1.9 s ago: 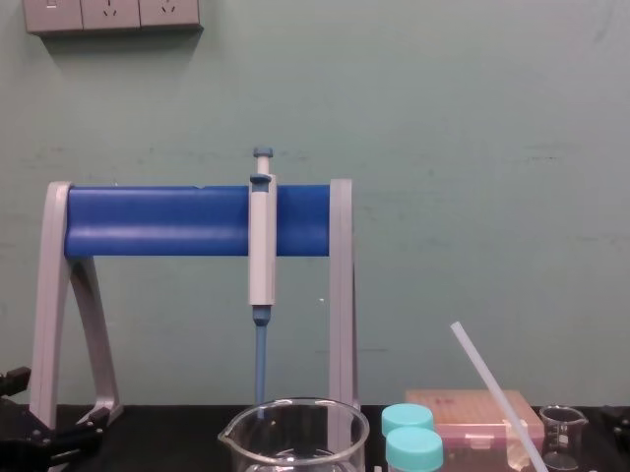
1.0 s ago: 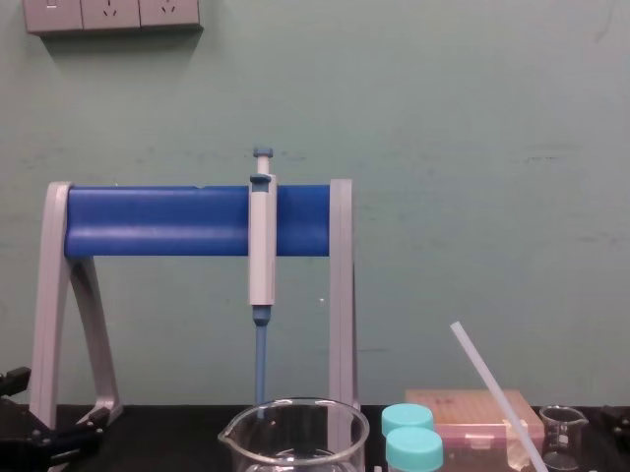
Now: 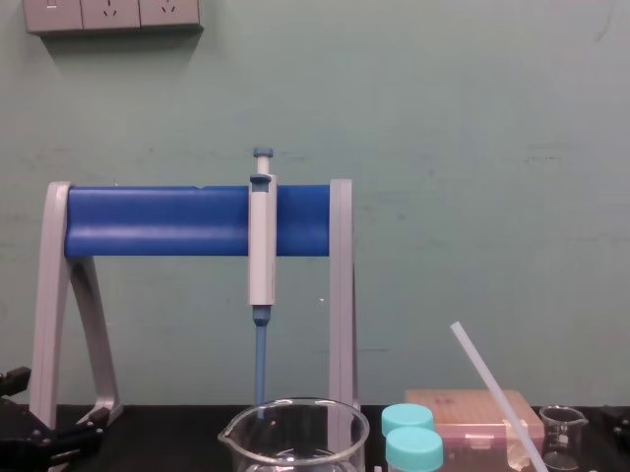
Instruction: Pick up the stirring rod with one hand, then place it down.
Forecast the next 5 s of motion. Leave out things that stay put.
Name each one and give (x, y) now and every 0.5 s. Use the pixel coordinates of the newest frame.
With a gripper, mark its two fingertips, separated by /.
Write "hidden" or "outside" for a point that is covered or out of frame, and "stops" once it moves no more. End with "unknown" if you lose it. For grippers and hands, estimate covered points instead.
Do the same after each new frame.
right black gripper: (603, 415)/(628, 372) (603, 415)/(628, 372) (593, 385)/(628, 339) (561, 360)/(610, 311) (496, 342)/(561, 290) (471, 361)/(529, 317) (446, 380)/(497, 344) (447, 391)/(497, 357) (449, 396)/(494, 366) (456, 392)/(487, 370) (466, 387)/(484, 374)

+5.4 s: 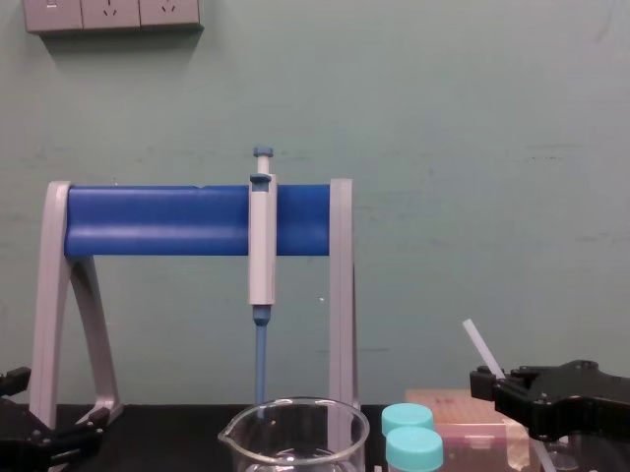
white stirring rod: (529, 429) (539, 377) (550, 325) (560, 301) (567, 314) stops
right black gripper: (474, 383)/(481, 378) (488, 323)/(497, 316) (502, 263)/(513, 255) (515, 233)/(528, 225) (523, 246)/(537, 239) stops

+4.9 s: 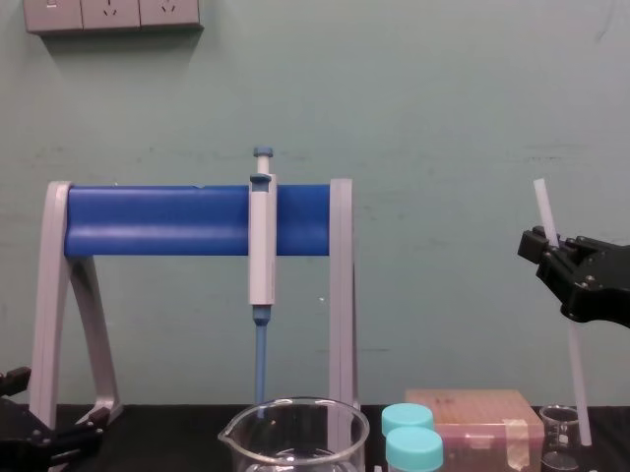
white stirring rod: (566, 313) (566, 313) (552, 322) (537, 331) (532, 361) (528, 394) (531, 407) (530, 413) (520, 414) (521, 423) (522, 429)
right black gripper: (522, 244)/(537, 237) (522, 244)/(537, 237) (505, 252)/(519, 245) (489, 260)/(502, 252) (481, 295)/(494, 288) (476, 338)/(487, 330) (478, 354)/(488, 346) (477, 360)/(491, 350) (466, 362)/(492, 344) (457, 369)/(501, 339) (466, 346)/(526, 310)

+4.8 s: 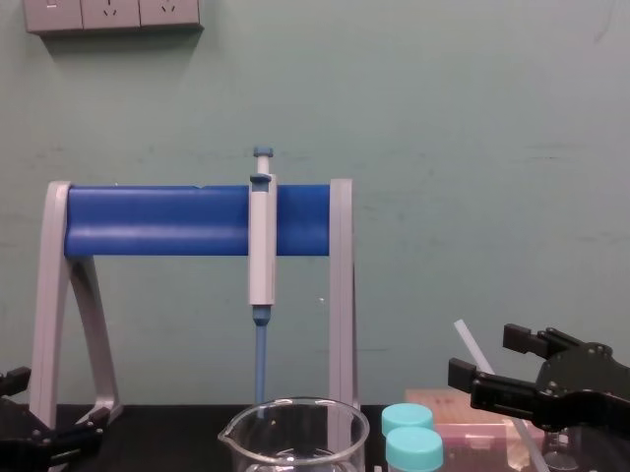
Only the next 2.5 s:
right black gripper: (452, 373)/(507, 336) (488, 307)/(555, 271) (546, 299)/(618, 269) (576, 356)/(627, 316) (587, 377)/(628, 333) (587, 374)/(628, 330)

